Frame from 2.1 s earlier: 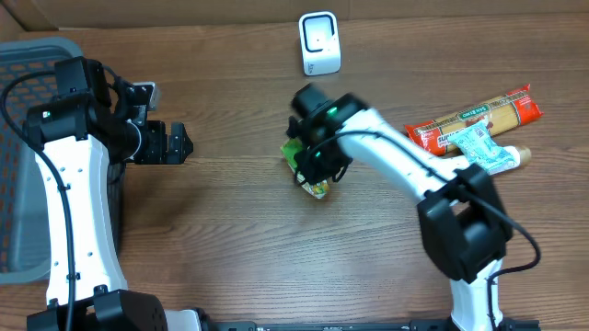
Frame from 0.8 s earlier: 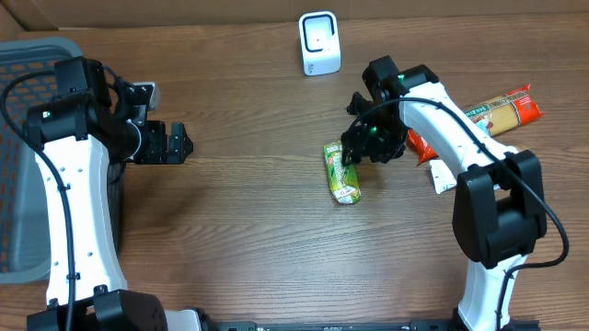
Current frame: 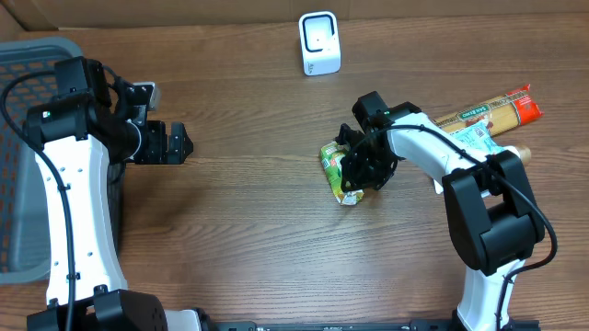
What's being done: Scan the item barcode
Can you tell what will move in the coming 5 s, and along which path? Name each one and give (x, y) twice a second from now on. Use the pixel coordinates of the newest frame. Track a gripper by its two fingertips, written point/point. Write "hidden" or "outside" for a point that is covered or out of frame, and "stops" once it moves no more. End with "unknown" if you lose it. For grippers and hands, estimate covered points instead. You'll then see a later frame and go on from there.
green snack pouch: (341, 173) (337, 170) (331, 153) (325, 128) (321, 115) hidden (324, 15) (324, 15) (322, 25) (346, 65) (453, 111)
robot's right gripper: (346, 189)/(352, 188) (346, 189)/(348, 189) (320, 159)/(322, 159) (323, 134)/(324, 135) (328, 103)/(329, 102) (349, 28)/(351, 27) (349, 34)/(350, 33) (351, 34)/(352, 33) (349, 52)/(350, 51) (339, 85)/(340, 84) (455, 130)/(456, 130)

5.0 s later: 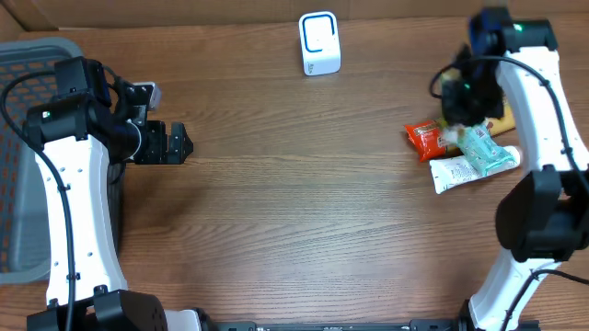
green snack pouch: (453, 109) (456, 144) stops
robot's right gripper: (452, 125)/(453, 126) (434, 145)/(478, 154) (449, 105)/(500, 114) (458, 109)/(512, 115) (458, 109)/(512, 115) (461, 131)/(519, 126) (444, 143)/(502, 127) (432, 156)/(490, 129) (421, 191)/(475, 164) (416, 198)/(467, 173) (406, 203)/(451, 182)

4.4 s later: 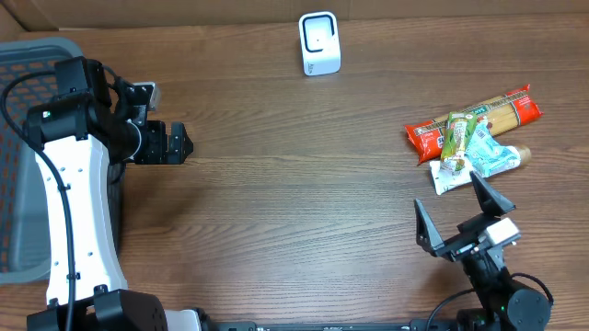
robot's left gripper: (141, 150)/(188, 148) (141, 150)/(188, 148) (141, 150)/(188, 148) (141, 150)/(188, 148) (141, 150)/(188, 148) (140, 145)/(190, 147) (126, 130)/(183, 137) (150, 171)/(204, 178) (176, 183)/(227, 202) (180, 180)/(228, 197) (186, 186)/(232, 203)
robot's right gripper: (417, 198)/(469, 173) (407, 202)/(452, 181) stops

